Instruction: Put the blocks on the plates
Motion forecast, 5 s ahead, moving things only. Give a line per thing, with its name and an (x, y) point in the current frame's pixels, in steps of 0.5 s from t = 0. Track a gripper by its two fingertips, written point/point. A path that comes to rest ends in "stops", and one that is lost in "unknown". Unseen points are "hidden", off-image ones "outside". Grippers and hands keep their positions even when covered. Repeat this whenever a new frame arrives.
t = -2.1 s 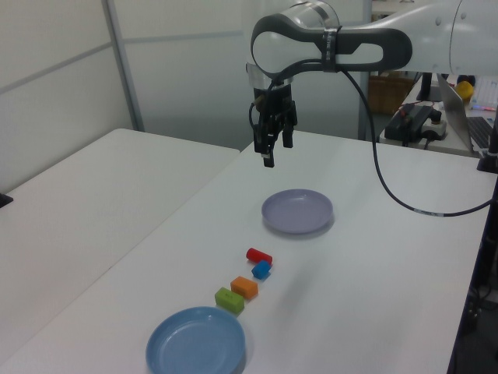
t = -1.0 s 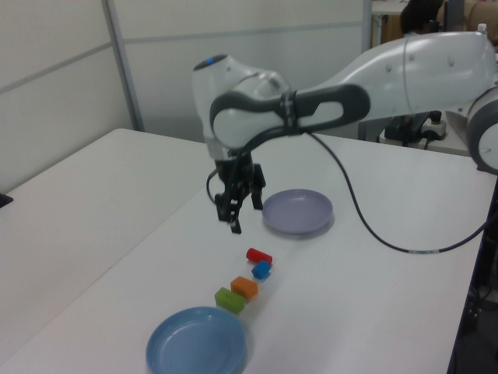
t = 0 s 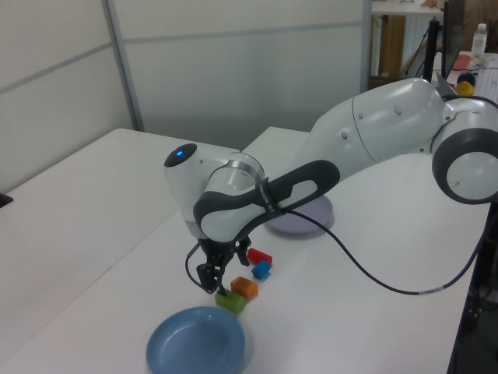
green block: (230, 301) (230, 301) (230, 300) (232, 298) (235, 295) (232, 289) (215, 284) (196, 331) (186, 353) stops
orange block: (244, 288) (244, 288) (244, 288) (244, 287) (245, 286) (242, 281) (226, 275) (206, 320) (196, 342) stops
gripper: (245, 265)/(223, 292) (244, 269)/(224, 296) (243, 270)/(223, 298) (246, 276)/(227, 304) (245, 280)/(233, 301) (244, 279)/(231, 300) (226, 260)/(211, 279) (205, 317)/(192, 343) (194, 336)/(181, 362) (202, 313)/(181, 350) (245, 237)/(223, 265)

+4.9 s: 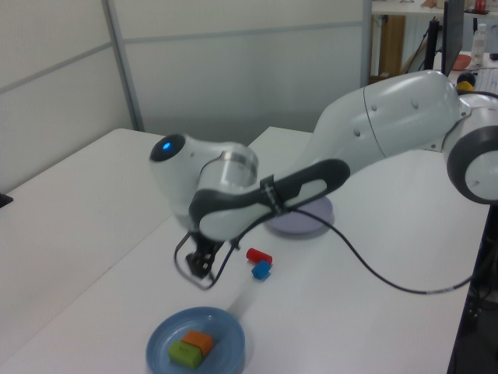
red cylinder block: (259, 257) (259, 257) (261, 257) (264, 254) (268, 243) (282, 200) (290, 206) (289, 210) (286, 213) (278, 217) (279, 218)
gripper: (235, 250)/(213, 279) (269, 225)/(247, 251) (274, 237)/(256, 263) (269, 250)/(261, 260) (268, 243)/(261, 253) (287, 197)/(278, 204) (294, 203)/(286, 210) (295, 197)/(277, 211) (273, 216)/(252, 237) (266, 251)/(246, 276) (271, 260)/(254, 283)

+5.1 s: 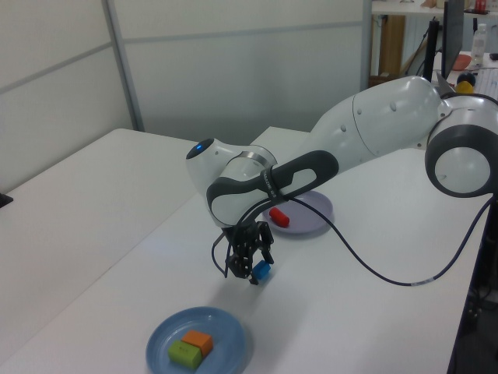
blue block: (261, 270) (260, 264) (265, 223) (308, 199) (311, 211) stops
gripper: (270, 262)/(255, 283) (268, 267)/(260, 278) (273, 223)/(264, 232) (315, 198)/(307, 206) (320, 209)/(311, 217) (321, 205)/(307, 219) (312, 161)/(290, 178) (300, 142)/(278, 160) (298, 144)/(276, 162) (296, 152)/(275, 170) (292, 156)/(271, 174)

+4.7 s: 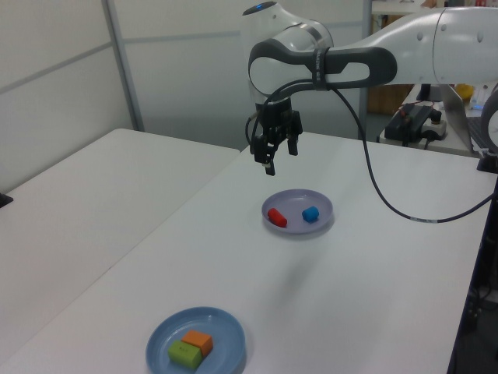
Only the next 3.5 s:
gripper: (293, 155)/(272, 174) (292, 156)/(271, 174) (294, 164)/(274, 183) (290, 168)/(271, 187) (282, 174)/(263, 194) stops

